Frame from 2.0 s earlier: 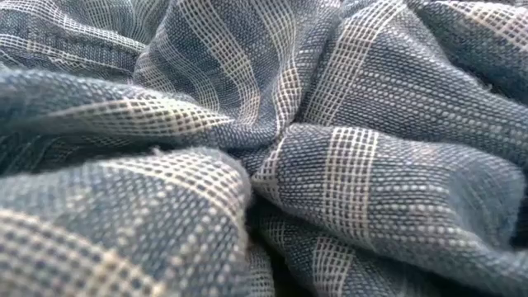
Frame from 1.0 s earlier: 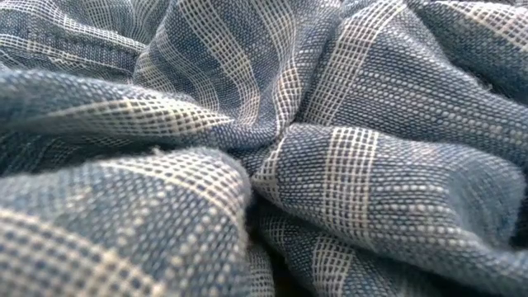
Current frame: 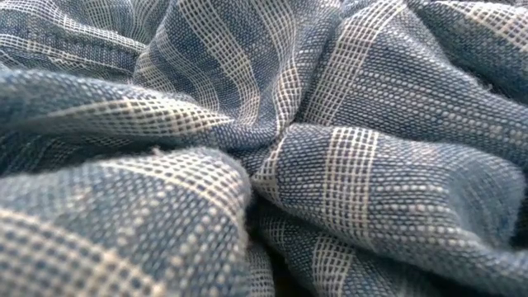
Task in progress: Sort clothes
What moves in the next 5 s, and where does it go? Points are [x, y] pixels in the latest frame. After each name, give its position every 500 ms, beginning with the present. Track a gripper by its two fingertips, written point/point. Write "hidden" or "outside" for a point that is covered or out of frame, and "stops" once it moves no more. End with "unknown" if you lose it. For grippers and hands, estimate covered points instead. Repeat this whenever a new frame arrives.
robot's right gripper: [422, 114]/[422, 114] [422, 114]/[422, 114] [422, 114]/[422, 114] [422, 114]/[422, 114] [422, 114]/[422, 114] [422, 114]/[422, 114] [422, 114]/[422, 114] [419, 115]/[419, 115] [408, 120]/[408, 120] [407, 130]/[407, 130] [395, 75]/[395, 75]

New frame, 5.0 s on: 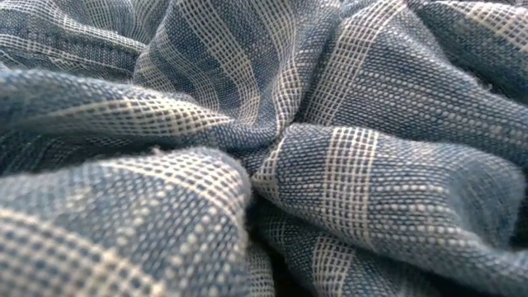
blue striped shirt: [264, 148] [264, 148] [264, 148] [264, 148] [264, 148] [264, 148] [261, 146] [261, 143] [266, 135] [254, 98] [230, 44]
robot's right gripper: [395, 75]/[395, 75] [359, 26]/[359, 26] [322, 6]/[322, 11] outside/[319, 19] outside/[327, 34] [352, 97]/[345, 115] [330, 191]/[328, 191] [326, 126]/[326, 127] [309, 4]/[309, 6] outside outside

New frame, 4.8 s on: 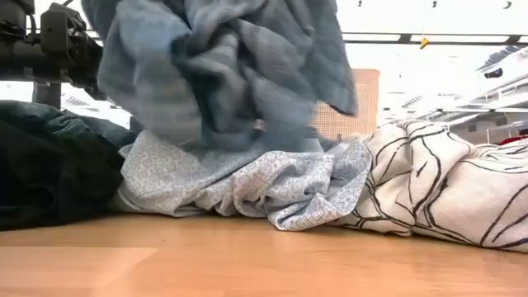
blue striped shirt: [231, 58] [228, 23] [259, 23] [277, 38] [278, 74] [277, 118] hidden hidden hidden hidden hidden
robot's right gripper: outside outside outside outside [270, 20]/[271, 21] [273, 92]/[274, 93] [272, 144]/[274, 144] [266, 146]/[275, 150] [269, 88]/[280, 97] [286, 24]/[293, 35] [307, 16]/[312, 28]

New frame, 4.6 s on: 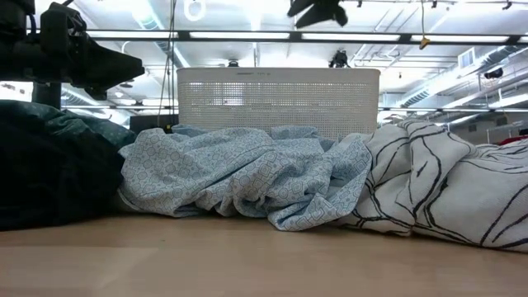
light blue patterned shirt: [246, 175] [246, 175] [246, 175] [246, 175] [244, 175] [239, 176] [248, 163] [276, 126] [305, 99] [301, 81] [314, 39]
robot's right gripper: [289, 16]/[296, 26] [311, 17]/[315, 30] [310, 48]/[312, 62] [285, 121]/[292, 129] [277, 188]/[286, 185] [275, 187]/[277, 188] [279, 121]/[279, 121] [306, 36]/[307, 37] outside outside outside

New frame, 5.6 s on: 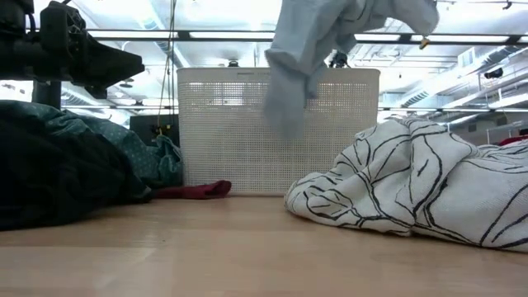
light blue patterned shirt: [330, 12] [293, 17] [292, 35] [286, 61] [280, 87] [277, 121] hidden hidden hidden hidden hidden
robot's right gripper: outside outside outside outside [272, 24]/[272, 24] [264, 87]/[264, 87] [275, 136]/[276, 137] [273, 139]/[281, 144] [265, 88]/[277, 96] [288, 21]/[299, 33] [322, 4]/[331, 19]

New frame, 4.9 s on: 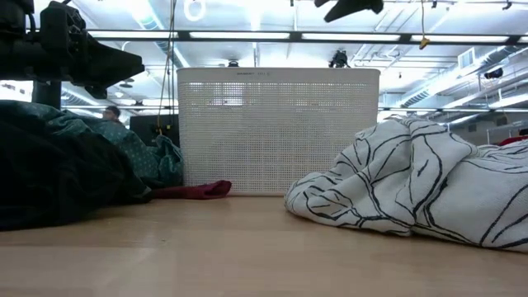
teal dotted shirt: [107, 147] [107, 147] [107, 147] [107, 147] [107, 147] [107, 147] [107, 147] [107, 147] [110, 145] [114, 137] [114, 108]
robot's left gripper: [143, 68]/[141, 61] [143, 68]/[141, 61] [144, 71]/[142, 64] [141, 32]/[139, 23] [148, 60]/[149, 57] [114, 101]/[120, 99] [128, 125]/[135, 124] [127, 146]/[133, 147] [122, 155]/[122, 155] [122, 90]/[122, 90] [139, 14]/[139, 14]
robot's right gripper: [317, 6]/[326, 21] [333, 25]/[341, 40] [335, 65]/[348, 76] [337, 89]/[349, 103] [338, 90]/[349, 104] [338, 91]/[349, 104] [338, 91]/[348, 104] [337, 87]/[346, 101] [339, 84]/[347, 100] [378, 103]/[383, 122] [395, 117]/[399, 135]

